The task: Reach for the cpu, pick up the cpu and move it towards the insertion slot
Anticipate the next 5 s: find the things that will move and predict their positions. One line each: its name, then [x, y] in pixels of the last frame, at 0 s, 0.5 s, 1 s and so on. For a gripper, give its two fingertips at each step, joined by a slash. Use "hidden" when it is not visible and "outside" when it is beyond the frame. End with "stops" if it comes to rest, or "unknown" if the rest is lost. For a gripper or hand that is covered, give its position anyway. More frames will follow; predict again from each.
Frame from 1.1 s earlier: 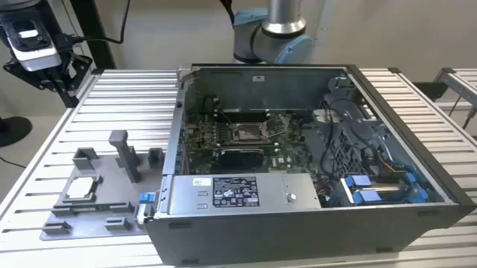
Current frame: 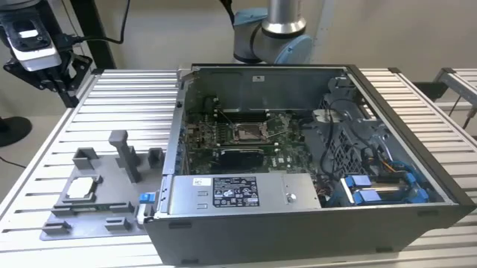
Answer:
gripper: [78, 104]/[78, 104] [77, 104]/[77, 104] [73, 107]/[73, 107] [67, 111]/[67, 111] [63, 116]/[63, 116] [59, 121]/[59, 121] [59, 122]/[59, 122] [81, 116]/[28, 118] stops

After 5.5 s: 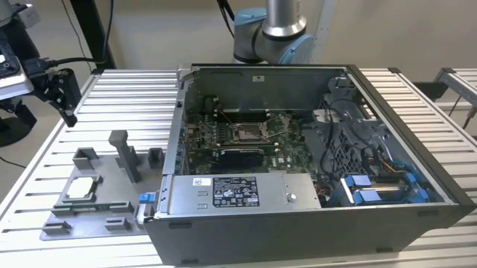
gripper: [82, 118]/[29, 121] [84, 121]/[31, 123] [85, 124]/[33, 126] [86, 126]/[35, 128] [87, 127]/[36, 129] [88, 129]/[37, 131] [88, 130]/[38, 133] [89, 132]/[39, 135] stops

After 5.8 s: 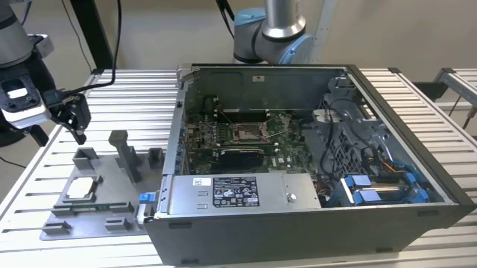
gripper: [91, 137]/[42, 139] [93, 139]/[44, 142] [94, 142]/[46, 145] [96, 145]/[48, 147] [97, 148]/[50, 150] [98, 150]/[51, 153] [99, 154]/[52, 156] [100, 157]/[54, 159] [101, 160]/[55, 162] [102, 162]/[57, 165] [103, 166]/[58, 168]

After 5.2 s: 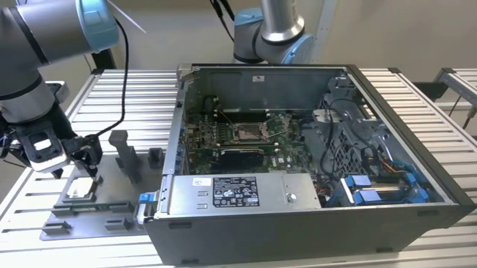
gripper: [103, 168]/[58, 171] [102, 175]/[56, 178] [101, 177]/[56, 180] [102, 179]/[57, 182] [102, 180]/[58, 183] [103, 181]/[59, 184] stops

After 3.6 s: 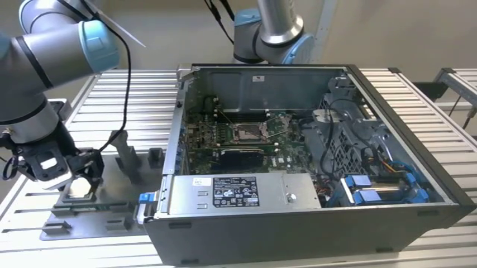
silver square CPU: [80, 187] [80, 187] [80, 187] [80, 187] [79, 187] [78, 187] [76, 183] [72, 178] [67, 172] [63, 165] [58, 158]
gripper: [104, 181]/[61, 185] [105, 181]/[62, 185] [105, 182]/[62, 185] [105, 182]/[62, 185] [91, 186]/[81, 187] [87, 187]/[87, 187] [86, 186]/[86, 186] [82, 181]/[82, 181] [78, 174]/[78, 174] [73, 167]/[73, 167] [68, 160]/[68, 160]

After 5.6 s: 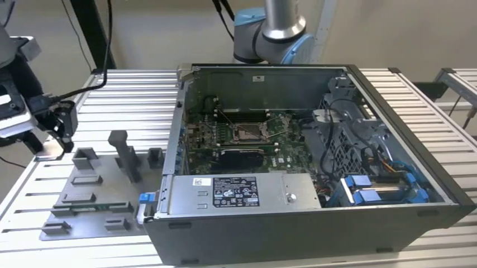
silver square CPU: [50, 149] [43, 141] [37, 132] [30, 124] [21, 112] [13, 101] [4, 88] hidden hidden hidden hidden
gripper: [61, 150]/[61, 150] [55, 142]/[55, 142] [49, 133]/[49, 133] [44, 126]/[44, 126] [36, 115]/[36, 115] [28, 104]/[28, 104] [19, 91]/[19, 91] [10, 78]/[10, 78] [1, 66]/[1, 66] stops

